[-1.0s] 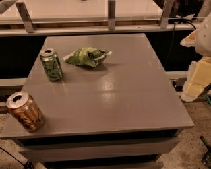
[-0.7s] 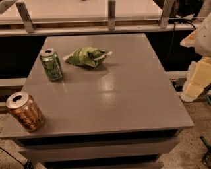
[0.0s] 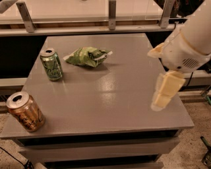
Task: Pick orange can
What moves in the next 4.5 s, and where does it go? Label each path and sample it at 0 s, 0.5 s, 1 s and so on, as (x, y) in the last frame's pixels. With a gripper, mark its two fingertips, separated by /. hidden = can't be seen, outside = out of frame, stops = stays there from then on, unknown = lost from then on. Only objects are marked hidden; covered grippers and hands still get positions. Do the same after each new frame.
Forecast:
orange soda can: (26, 112) (26, 112) (26, 112) (26, 112) (25, 113) (22, 114) (15, 116) (9, 118) (25, 99) (54, 82)
robot gripper: (155, 108)/(149, 54) (120, 121)/(113, 66) (88, 130)/(81, 74) (60, 135)/(57, 78) (33, 141)/(31, 85) (12, 143)/(12, 93) (7, 136)/(7, 97) (2, 129)/(2, 102) (10, 104)/(9, 84) (44, 86)/(41, 68)

